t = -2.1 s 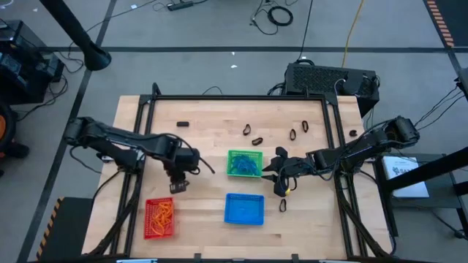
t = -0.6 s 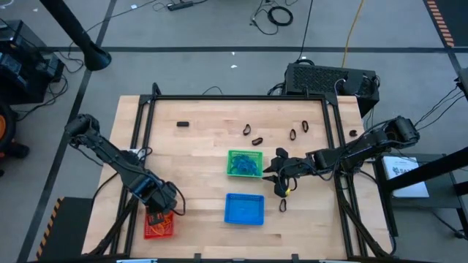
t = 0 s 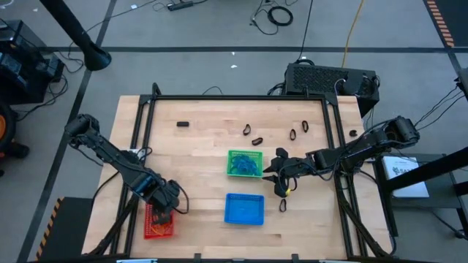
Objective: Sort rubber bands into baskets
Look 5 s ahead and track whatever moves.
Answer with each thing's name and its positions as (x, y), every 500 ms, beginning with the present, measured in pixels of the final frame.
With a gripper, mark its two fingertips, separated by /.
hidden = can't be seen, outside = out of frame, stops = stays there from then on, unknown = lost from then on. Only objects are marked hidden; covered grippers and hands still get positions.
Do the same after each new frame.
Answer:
black rubber band: (257, 141) (257, 141) (257, 141) (257, 141) hidden hidden hidden hidden hidden (156, 214) (156, 214)
robot's left gripper: (162, 201)/(163, 209) (225, 145)/(227, 153) (260, 127)/(262, 133) (259, 133)/(261, 139) (254, 138)/(256, 143) (259, 136)/(259, 137) (202, 158)/(202, 158) (159, 199)/(159, 200) (160, 209)/(160, 212) (158, 208)/(159, 214) (194, 191)/(193, 197)
robot's right gripper: (263, 178)/(263, 172) (266, 178)/(266, 173) (274, 174)/(275, 169) (275, 179)/(276, 174) (274, 181)/(275, 176) (274, 181)/(275, 176) (272, 182)/(273, 176) (271, 182)/(271, 176) (266, 181)/(267, 176) (266, 181)/(267, 176) (265, 187)/(266, 181)

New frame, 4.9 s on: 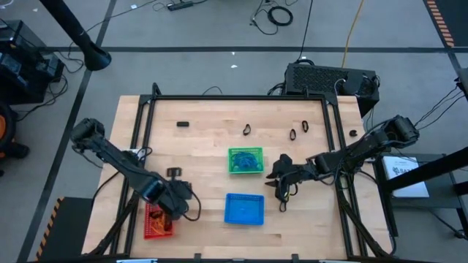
black rubber band: (305, 126) (305, 126) hidden (305, 126) (291, 137) (277, 148) (266, 160) (260, 167) stops
robot's left gripper: (183, 191)/(183, 198) (229, 171)/(228, 178) (230, 161)/(229, 168) (230, 152)/(229, 159) (228, 151)/(227, 158) (237, 149)/(237, 156) (256, 149)/(256, 155) (256, 157)/(255, 163) (256, 162)/(254, 168) (255, 165)/(253, 170) (256, 156)/(255, 162)
robot's right gripper: (266, 183)/(266, 178) (276, 168)/(279, 163) (298, 131)/(302, 128) (300, 128)/(304, 125) (305, 127)/(305, 127) (279, 148)/(279, 148) (266, 166)/(266, 166) (261, 170)/(261, 170) (258, 166)/(258, 166) (257, 163)/(257, 163) (257, 169)/(257, 169)

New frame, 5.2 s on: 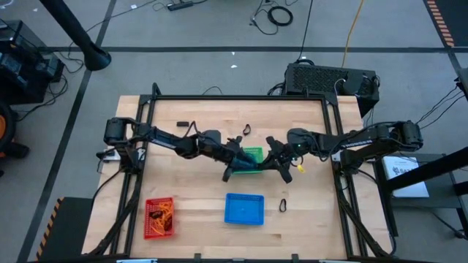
black rubber band: (258, 167) (257, 165) (258, 164) (258, 164) (239, 176) hidden hidden hidden (217, 210) (245, 204) (243, 207)
robot's left gripper: (255, 163)/(253, 168) (254, 165)/(253, 170) (255, 160)/(254, 166) (255, 162)/(255, 163) (241, 172)/(241, 173) (170, 203)/(170, 203) (162, 207)/(162, 208) (162, 207)/(162, 208) (214, 207)/(214, 207) (244, 200)/(244, 202) (243, 201)/(241, 208)
robot's right gripper: (257, 168)/(257, 168) (257, 166)/(257, 166) (257, 166)/(257, 166) (256, 166)/(256, 166) (259, 171)/(257, 164) (262, 180)/(258, 171) stops

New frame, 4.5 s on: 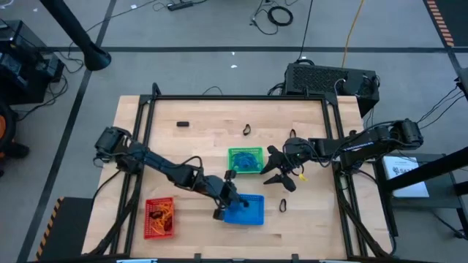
black rubber band: (245, 204) (243, 207) (240, 213) stops
robot's left gripper: (244, 200)/(244, 202) (243, 201)/(241, 208) (225, 203)/(222, 211) (167, 207)/(168, 215) (159, 209)/(161, 217) (157, 209)/(159, 217) (158, 214)/(158, 214) (155, 212)/(155, 212) (164, 217)/(164, 218) (165, 211)/(166, 214) (171, 214)/(171, 214)

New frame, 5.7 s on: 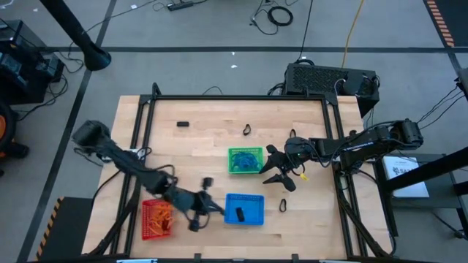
black rubber band: (223, 212) (240, 211) (249, 212) (253, 214) stops
robot's left gripper: (221, 210)/(221, 210) (243, 205)/(242, 208) (235, 207)/(232, 214) (178, 209)/(178, 216) (165, 222)/(166, 228) (163, 223)/(165, 229) (164, 219)/(166, 225) (163, 220)/(165, 226) (162, 220)/(162, 221) (150, 213)/(150, 213) (153, 211)/(155, 215)

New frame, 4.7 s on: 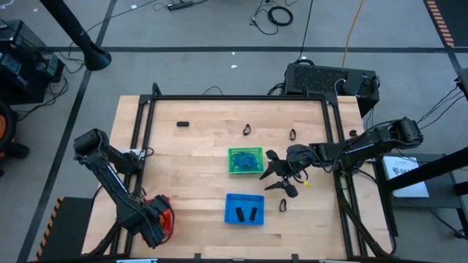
red plastic basket: (156, 218) (156, 218) (156, 218) (156, 218) (156, 219) (154, 220) (152, 222) stops
robot's left gripper: (150, 213)/(150, 214) (153, 209)/(156, 215) (156, 212)/(159, 219) (156, 213)/(158, 220) (154, 212)/(156, 218) (146, 208)/(146, 209) (162, 206)/(162, 206) (151, 210)/(151, 210) (153, 210)/(153, 210) (194, 196)/(194, 196) (242, 208)/(242, 208)

